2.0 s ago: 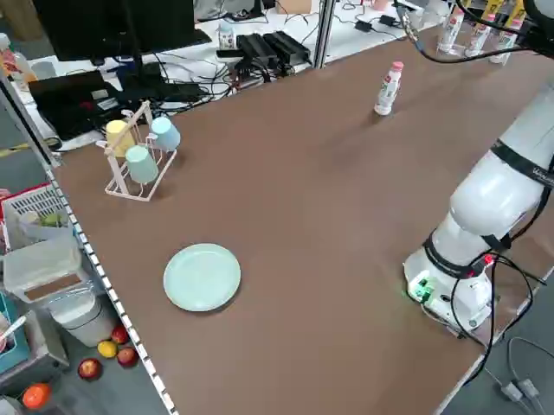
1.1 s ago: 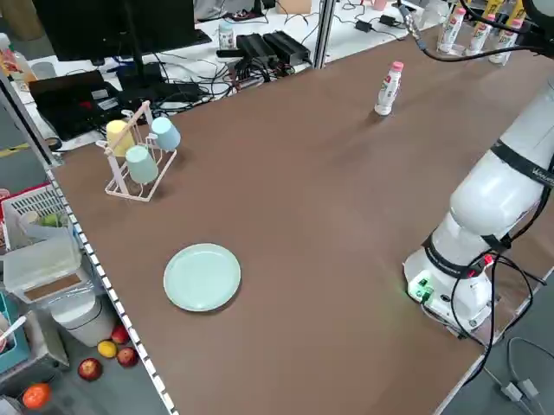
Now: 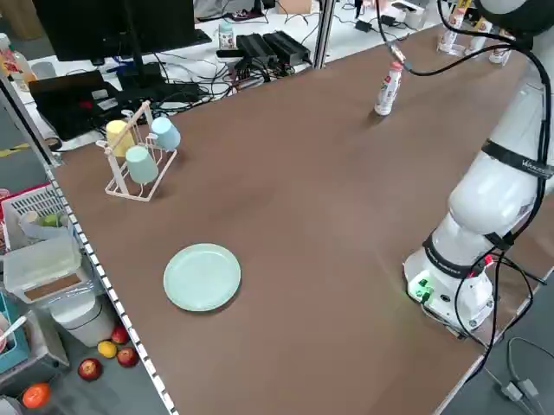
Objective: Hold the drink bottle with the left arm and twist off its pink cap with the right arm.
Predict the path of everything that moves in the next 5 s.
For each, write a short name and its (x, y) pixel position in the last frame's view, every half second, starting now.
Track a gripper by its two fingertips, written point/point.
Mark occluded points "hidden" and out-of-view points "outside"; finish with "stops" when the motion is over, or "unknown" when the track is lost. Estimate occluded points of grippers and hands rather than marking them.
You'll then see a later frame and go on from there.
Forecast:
left gripper: outside outside (353, 12)/(374, 23) (359, 25)/(380, 37) (365, 42)/(387, 53) (370, 52)/(391, 63) (373, 59)/(395, 70) (376, 65)/(398, 76) (378, 69)/(399, 80) (378, 71)/(400, 82) (379, 74)/(401, 85)

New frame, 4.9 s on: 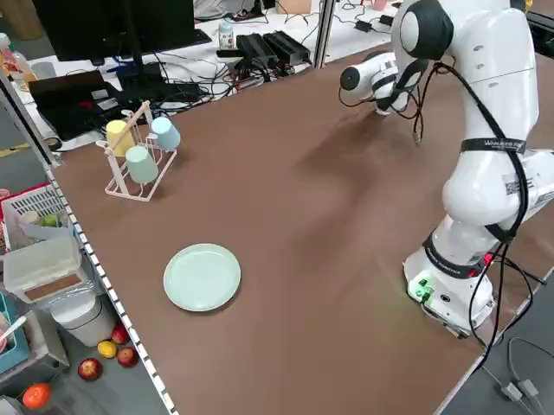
right gripper: outside outside outside (399, 46)/(417, 55) (394, 53)/(412, 63) (392, 57)/(410, 67) (391, 59)/(408, 68) (390, 60)/(407, 70) stops

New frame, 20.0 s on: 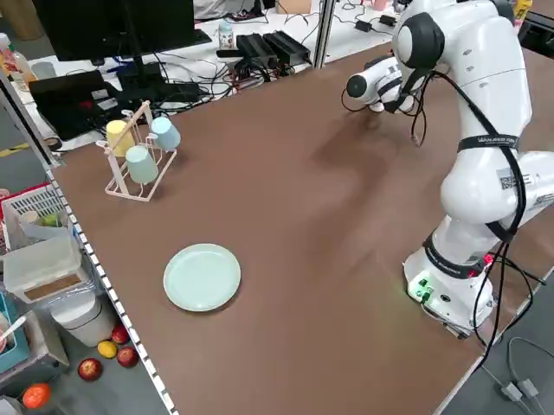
left gripper: (377, 80)/(392, 86) (375, 80)/(390, 86) (375, 80)/(390, 86) (374, 80)/(390, 86) (374, 80)/(390, 86) (371, 77)/(389, 84) (369, 73)/(388, 82) (366, 69)/(388, 80) (359, 48)/(380, 59) (352, 27)/(373, 38) (348, 15)/(369, 26)
right gripper: (388, 57)/(399, 62) (392, 54)/(403, 59) (398, 64)/(409, 69) (403, 75)/(414, 80) (409, 86)/(420, 91) outside outside outside outside outside outside

